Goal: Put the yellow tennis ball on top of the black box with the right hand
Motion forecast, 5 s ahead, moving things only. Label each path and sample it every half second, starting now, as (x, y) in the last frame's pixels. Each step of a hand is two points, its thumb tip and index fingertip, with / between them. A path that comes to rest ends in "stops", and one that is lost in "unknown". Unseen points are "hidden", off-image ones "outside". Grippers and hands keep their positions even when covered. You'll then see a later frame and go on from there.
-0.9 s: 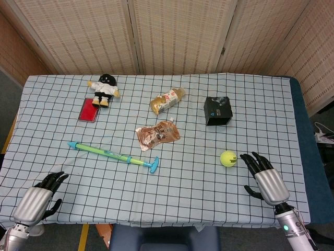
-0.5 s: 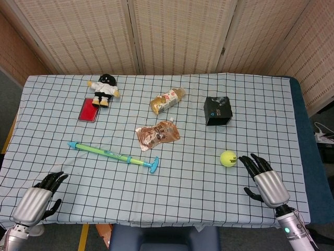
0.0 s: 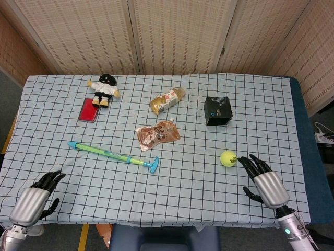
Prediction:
yellow tennis ball: (228, 158) (228, 158) (228, 158) (228, 158) (228, 158) (228, 158) (228, 158) (227, 156) (226, 151) (225, 145) (223, 141)
right robot hand: (244, 187)/(238, 158) (247, 188)/(244, 179) (244, 190)/(241, 183) (237, 188)/(235, 181) (232, 184)/(230, 178) (231, 178)/(230, 173) (229, 177)/(228, 171) (226, 174)/(225, 168) (224, 169)/(223, 163) (222, 163)/(221, 157) (220, 157)/(219, 152)

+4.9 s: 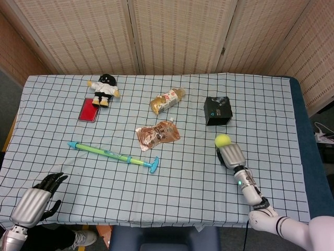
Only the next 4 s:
yellow tennis ball: (223, 142) (223, 137) (221, 133) (218, 128) (215, 123) (214, 119) hidden (214, 118) (214, 118)
right robot hand: (220, 158)/(219, 153) (221, 153)/(220, 147) (220, 147)/(219, 142) (218, 144)/(216, 138) (215, 143)/(211, 132) (212, 147)/(208, 124) (211, 148)/(208, 120) (213, 150)/(208, 123) (238, 167)/(235, 146)

